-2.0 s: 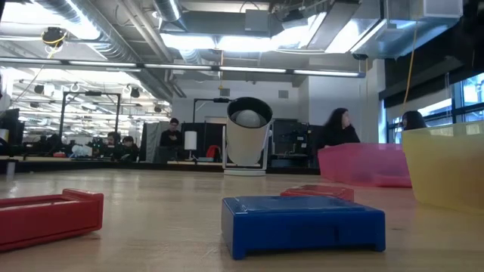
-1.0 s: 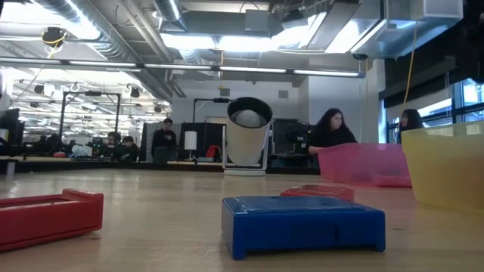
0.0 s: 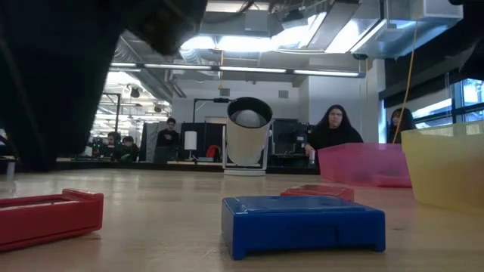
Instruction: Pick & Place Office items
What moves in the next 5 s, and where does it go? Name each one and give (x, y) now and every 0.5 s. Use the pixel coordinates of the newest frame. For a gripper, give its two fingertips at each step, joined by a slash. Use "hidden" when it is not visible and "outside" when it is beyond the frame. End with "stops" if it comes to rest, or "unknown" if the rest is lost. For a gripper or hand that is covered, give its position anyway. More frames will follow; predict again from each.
red plastic case: (44, 220) (44, 220) (65, 192) (192, 122) (326, 41) (341, 35) (340, 37) (351, 65) (361, 94) (371, 120) (375, 132)
robot's left gripper: (43, 170)/(71, 155) outside/(7, 246) outside (232, 114)/(263, 103) (323, 43)/(347, 28) (337, 38)/(359, 25) (332, 38)/(355, 27) (335, 38)/(371, 17) (326, 40)/(367, 17) (320, 51)/(358, 31) (317, 75)/(349, 59)
robot's right gripper: outside outside outside (448, 65)/(426, 106) outside/(349, 37) outside/(336, 44) (334, 25)/(335, 38) (334, 34)/(334, 44) (353, 96)/(353, 102) (371, 126)/(373, 128) (376, 141)/(379, 142)

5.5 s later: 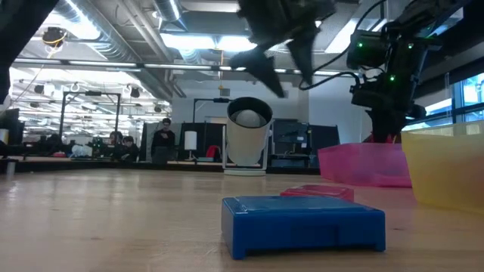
robot's left gripper: (284, 97)/(311, 86) (200, 68)/(212, 61) (123, 25)/outside outside outside outside outside outside outside outside outside
robot's right gripper: (375, 147)/(378, 147) (369, 146)/(380, 147) (362, 144)/(379, 147) (362, 142)/(380, 149) (360, 142)/(379, 148) (356, 140)/(374, 147) (354, 139)/(372, 147) (346, 134)/(364, 144) stops

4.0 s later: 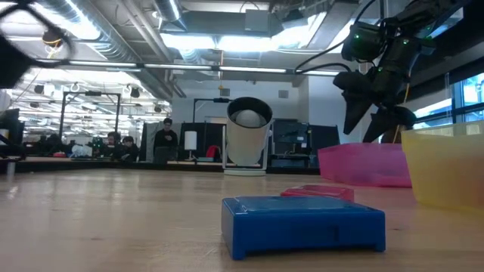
small white box: hidden hidden hidden hidden hidden (9, 160) (96, 112) (241, 31) hidden hidden hidden
robot's left gripper: outside outside outside outside outside outside (155, 123)/(161, 120) (259, 31)/(273, 21) outside outside outside
robot's right gripper: (344, 133)/(362, 144) (343, 133)/(362, 143) (343, 132)/(362, 143) (344, 132)/(361, 143) (344, 132)/(361, 143) (344, 132)/(361, 143) (310, 93)/(322, 115) (298, 30)/(297, 63) outside outside outside

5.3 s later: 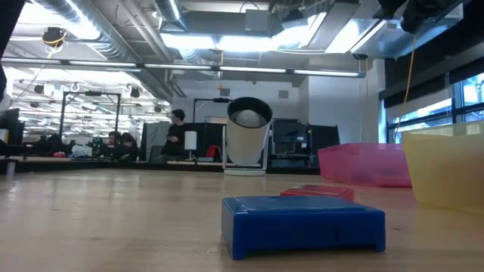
small white box: hidden hidden hidden hidden hidden hidden (340, 39) (375, 88) (432, 97) (473, 67) (482, 57)
robot's right gripper: outside outside outside outside outside outside outside (376, 119)/(382, 123) (429, 94)/(431, 102) outside outside

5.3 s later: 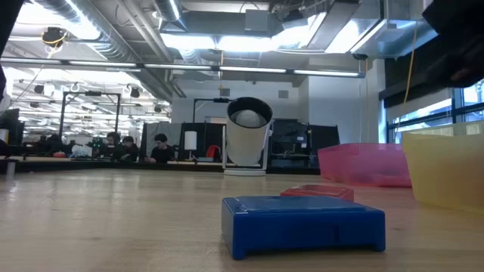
robot's left gripper: outside outside outside outside outside outside outside outside (168, 31)/outside outside outside
robot's right gripper: outside outside outside/(457, 74) (444, 38)/(415, 57) (431, 26)/(400, 48) (412, 9)/(389, 38) (404, 9)/(385, 38) (394, 9)/(377, 36) outside outside outside

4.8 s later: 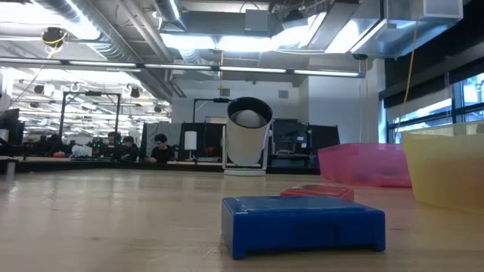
robot's left gripper: outside outside outside outside outside outside outside outside outside outside (214, 3)/outside

